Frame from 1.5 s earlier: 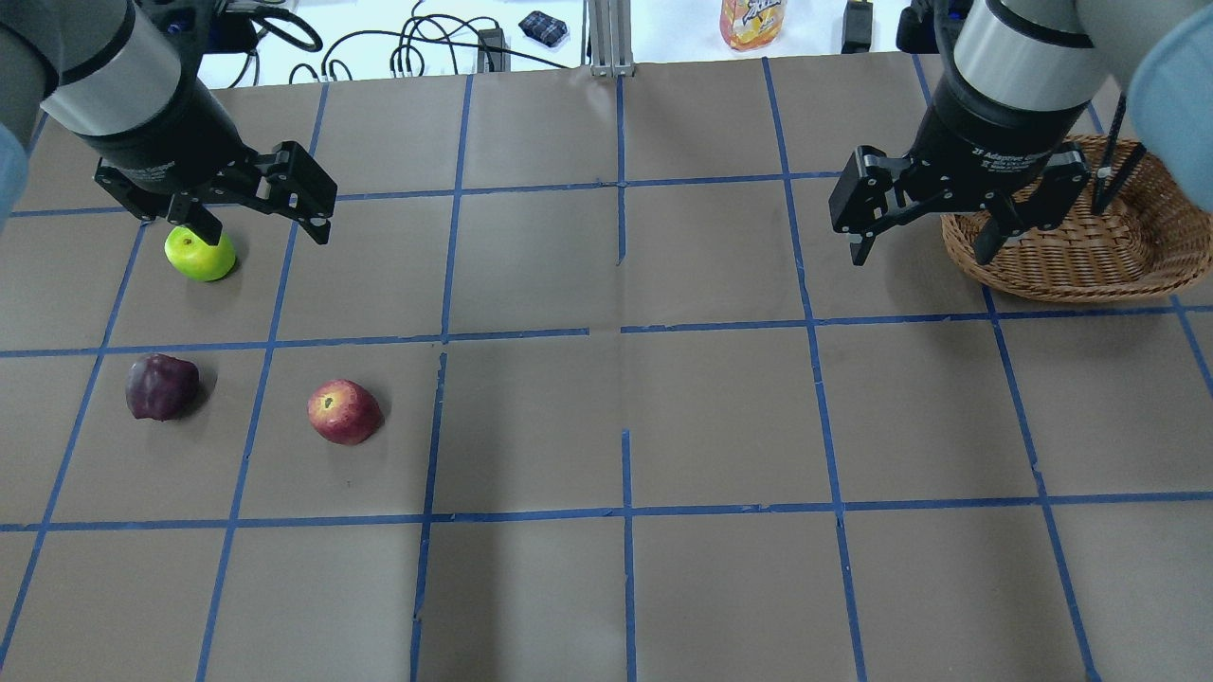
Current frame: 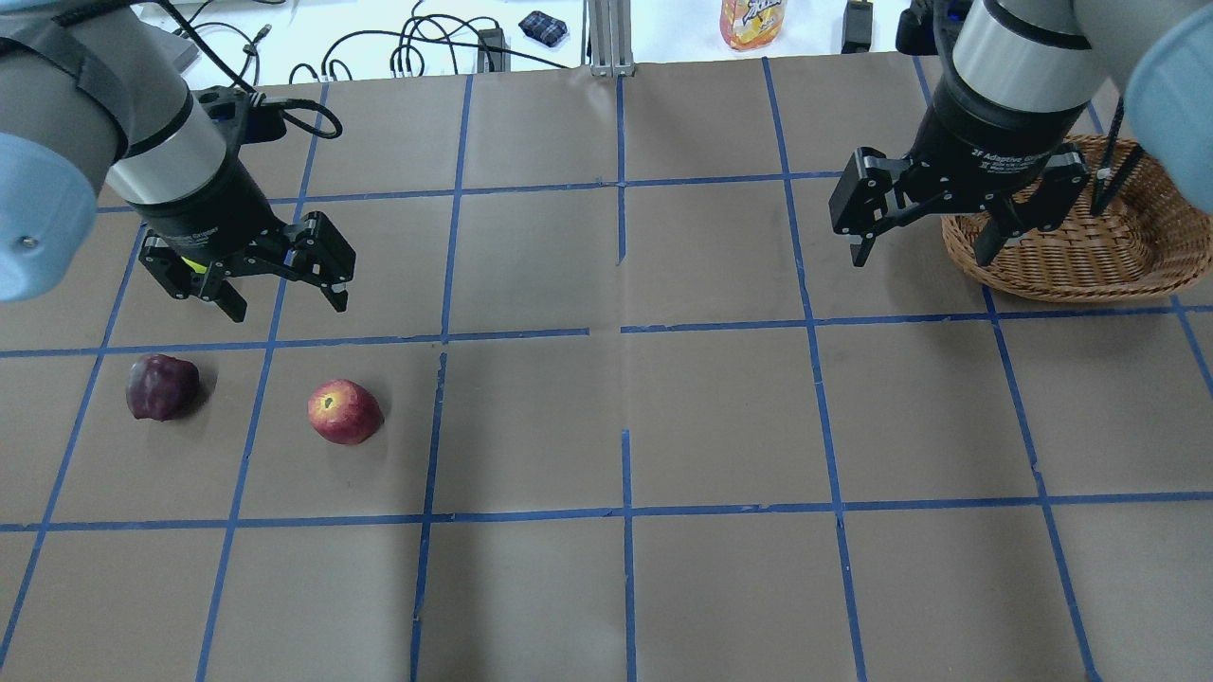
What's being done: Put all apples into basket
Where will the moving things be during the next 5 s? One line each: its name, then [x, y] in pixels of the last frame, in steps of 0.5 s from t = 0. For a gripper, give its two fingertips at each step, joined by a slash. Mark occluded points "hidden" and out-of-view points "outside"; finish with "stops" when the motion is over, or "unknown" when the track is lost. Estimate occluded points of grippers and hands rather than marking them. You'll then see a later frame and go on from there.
red apple: [345, 411] [345, 411] [345, 411] [345, 411] [345, 411] [346, 411] [349, 411] [362, 392] [422, 311] [552, 275] [598, 299]
robot's left gripper: [248, 316]/[340, 305] [255, 372]/[333, 356] [264, 402]/[334, 383] [284, 405]/[351, 385] [301, 431]/[367, 412] [322, 428]/[385, 408] [323, 418]/[385, 399] [329, 410]/[380, 397] [399, 318]/[449, 295] [532, 281]/[583, 258] [578, 310]/[633, 288]

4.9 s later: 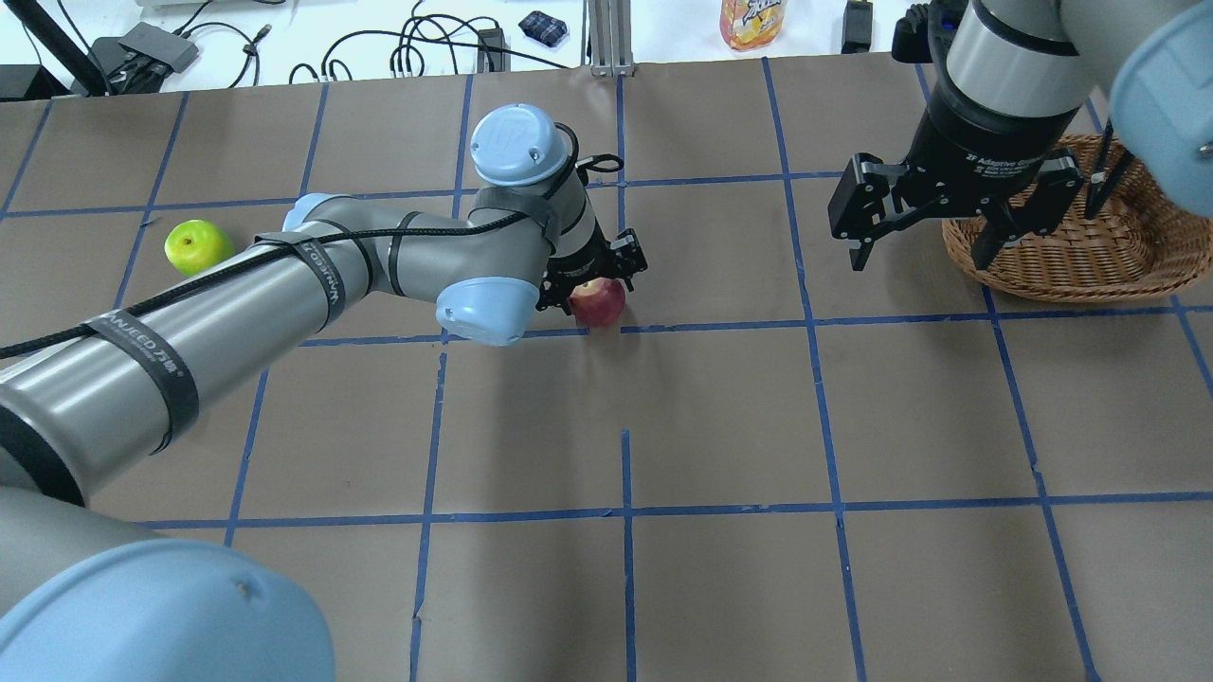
red apple: [597, 299] [599, 296] [602, 293] [603, 292] [603, 292] [603, 292] [603, 292] [654, 275] [761, 238] [868, 202] [1011, 185]
dark purple apple: hidden hidden [163, 386] [163, 386] [163, 386] [163, 386] [163, 386] [217, 366] [331, 324] [445, 281] [558, 281]
robot's left gripper: [573, 307]/[626, 286] [552, 277]/[613, 251] [343, 216]/[409, 195] [142, 265]/[208, 256] [100, 352]/[159, 347] [115, 383]/[171, 375] [143, 390]/[194, 382] [139, 358]/[188, 345] [249, 299]/[301, 283] [386, 276]/[436, 252] [547, 289]/[595, 265]
robot's right gripper: [859, 262]/[970, 261] [849, 277]/[955, 276] [805, 251]/[900, 252] [679, 244]/[760, 252] [593, 259]/[664, 271] [572, 277]/[638, 288] [572, 286]/[636, 297] [567, 292]/[627, 303] [591, 268]/[642, 278] [768, 200]/[828, 209] [985, 186]/[1050, 184]

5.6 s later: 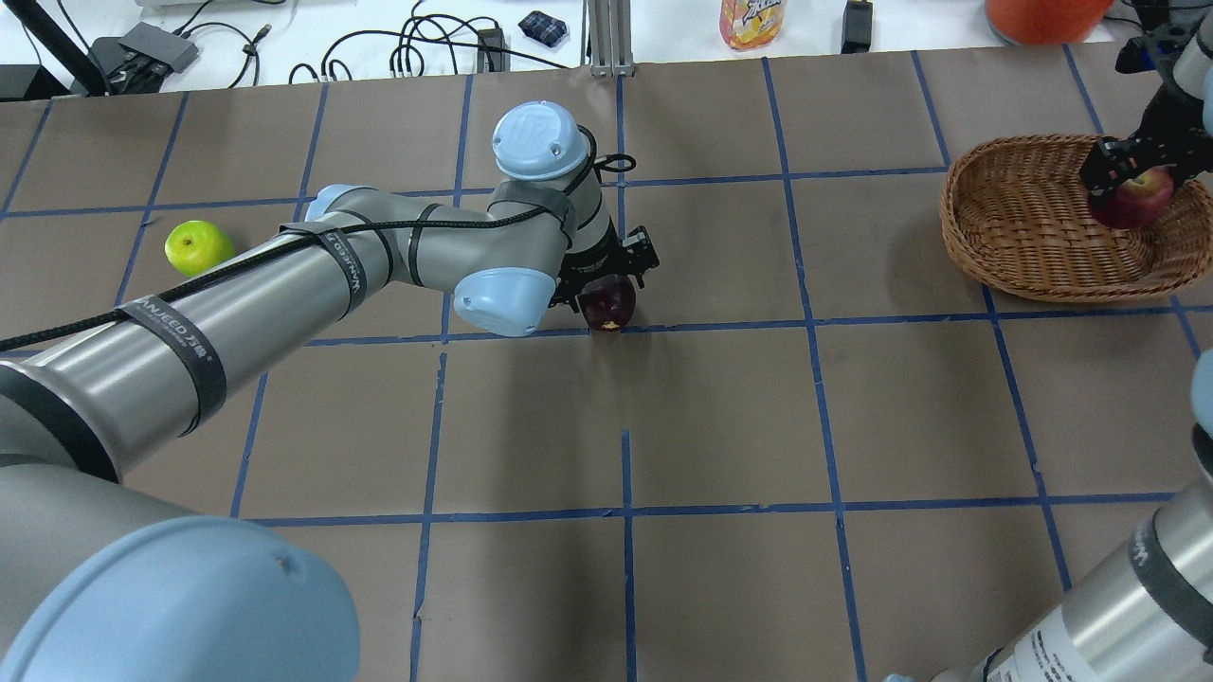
dark purple apple: [606, 299] [600, 305] [599, 305] [599, 305] [599, 305] [599, 305] [599, 305] [599, 305] [612, 293] [647, 262] [778, 198]
green apple: [199, 250] [199, 250] [196, 252] [192, 254] [189, 256] [189, 256] [189, 249] [187, 226] [221, 212] [313, 211] [436, 225]
robot's left gripper: [575, 302]/[632, 280] [369, 190]/[437, 171] [171, 189]/[237, 188] [159, 215]/[219, 213] [156, 247]/[214, 239] [151, 241]/[211, 233] [158, 252]/[216, 243] [171, 265]/[223, 256] [194, 198]/[252, 192] [283, 203]/[340, 191] [405, 238]/[462, 219]
robot's right gripper: [1099, 200]/[1161, 191] [1099, 211]/[1158, 201] [1091, 215]/[1161, 202] [1083, 204]/[1159, 190] [872, 179]/[948, 166] [652, 240]/[723, 227] [581, 280]/[648, 267] [565, 301]/[630, 290] [566, 307]/[627, 297] [585, 295]/[639, 286] [744, 183]/[805, 183]

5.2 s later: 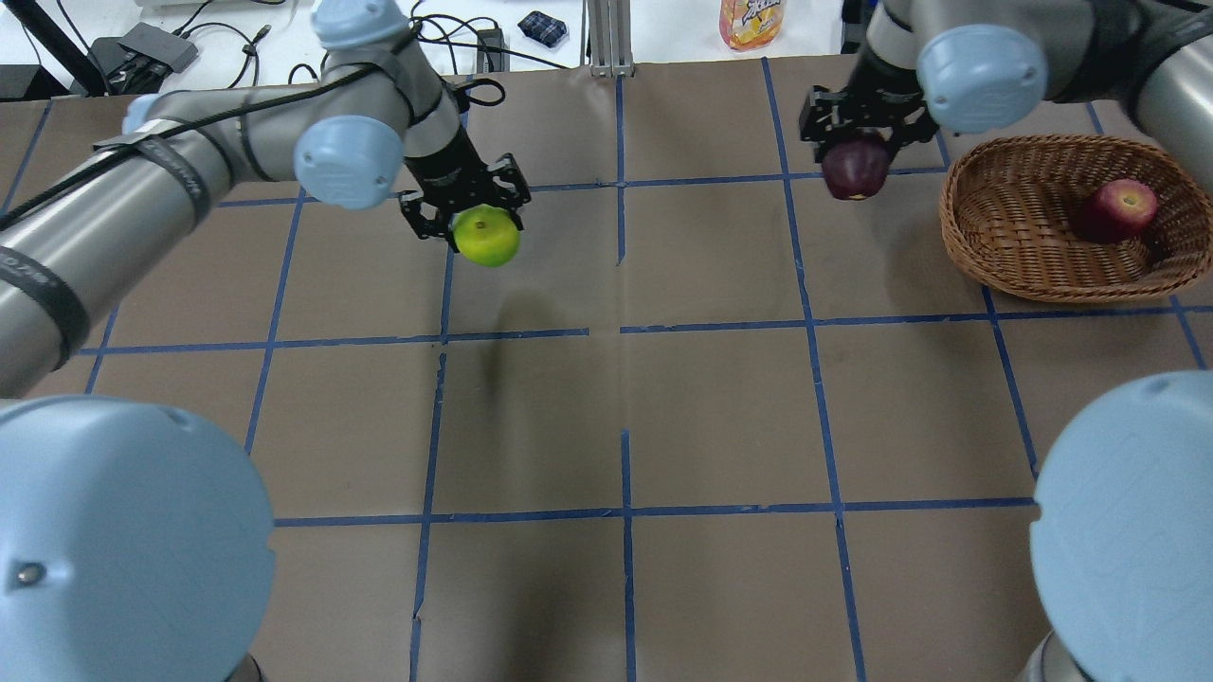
dark purple apple: [855, 165] [1019, 167] [1081, 200] [1086, 218] [1074, 230] [1075, 241] [1075, 241] hidden hidden [1075, 241] [1075, 241]
green apple: [487, 235] [593, 277] [612, 293] stops
robot's left gripper: [461, 247]/[517, 227] [572, 289]/[629, 269] [585, 304]/[645, 281] [493, 187]/[564, 161] [313, 148]/[403, 133] [246, 198]/[352, 187] [220, 244]/[330, 232] [199, 224]/[310, 210] [181, 218]/[292, 201] [165, 221]/[277, 203] [165, 197]/[275, 176]
robot's right gripper: [822, 157]/[885, 158] [986, 159]/[1050, 148] [1051, 192]/[1111, 181] [1060, 214]/[1118, 204] [1066, 206]/[1135, 194] [973, 172]/[1048, 158] [765, 192]/[842, 187] [657, 226]/[730, 228] [594, 259]/[663, 265] [573, 276]/[640, 283] [577, 290]/[642, 296]

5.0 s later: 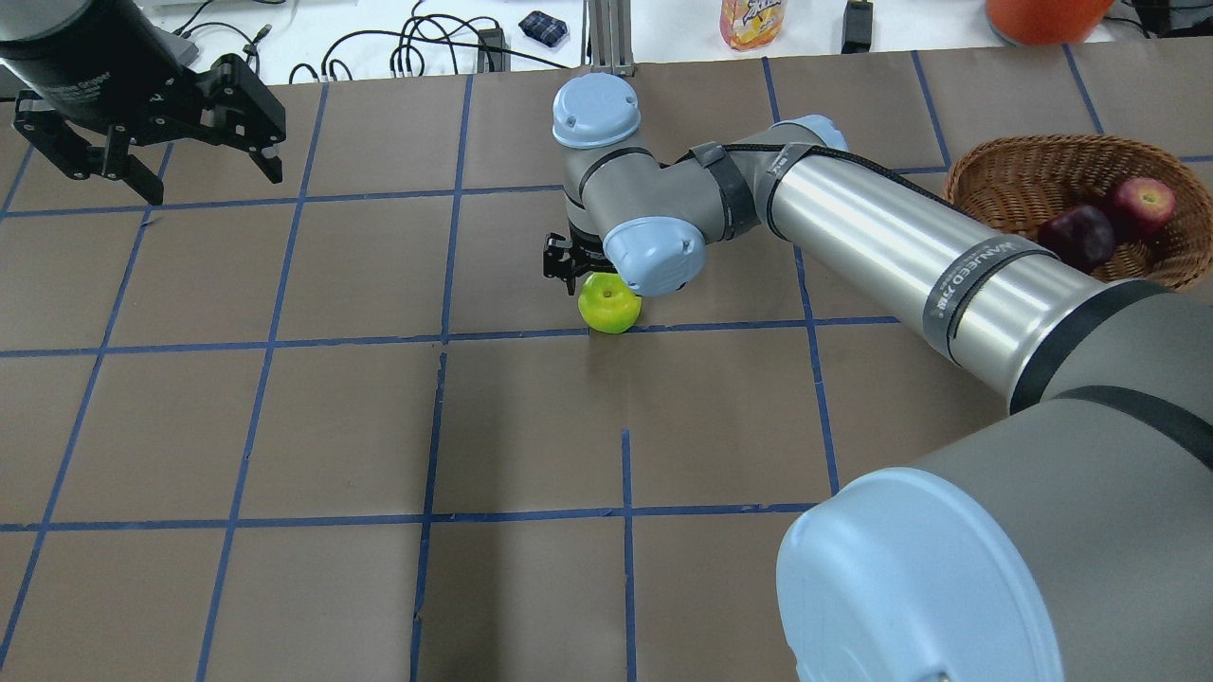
green apple: [608, 301] [608, 301] [608, 301] [608, 301] [621, 281] [688, 236] [852, 178] [987, 178] [1023, 204] [1004, 225] [1003, 220]
robot's left gripper: [166, 197]/[275, 177] [165, 207]/[275, 187] [163, 208]/[274, 187] [161, 205]/[272, 184] [161, 203]/[272, 182] [161, 204]/[272, 183] [163, 206]/[273, 185] [169, 217]/[278, 196] [177, 238]/[287, 217] [181, 246]/[291, 224] [201, 226]/[308, 208]
robot's right gripper: [578, 290]/[642, 296] [579, 290]/[643, 296] [577, 288]/[642, 293] [579, 295]/[644, 300] [584, 293]/[641, 297] [646, 232]/[707, 239] [820, 171]/[887, 170] [983, 173]/[1052, 162] [991, 202]/[1056, 194] [993, 204]/[1067, 195] [973, 186]/[1062, 180]

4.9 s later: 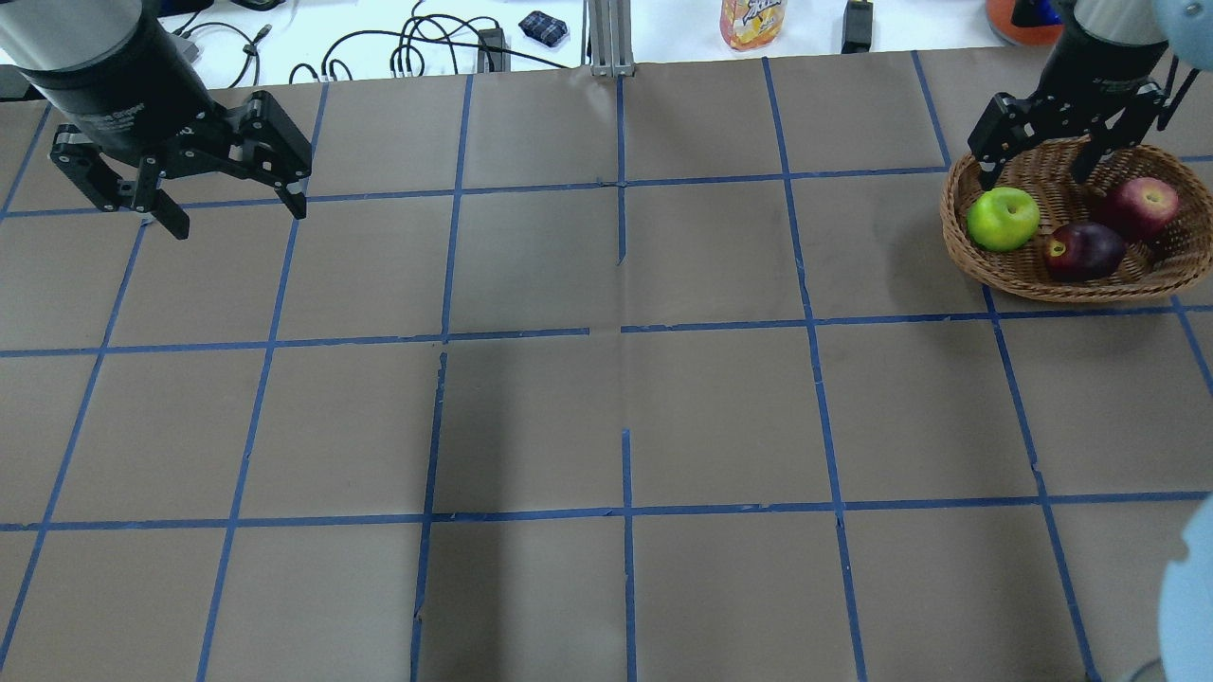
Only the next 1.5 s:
robot's left gripper: [192, 231]/[300, 212] [226, 215]/[332, 199] [195, 202]/[305, 186] [205, 210]/[313, 193]
robot's right gripper: [986, 185]/[1072, 177] [928, 221]/[1028, 216] [922, 289]/[1033, 286] [882, 289]/[990, 284]

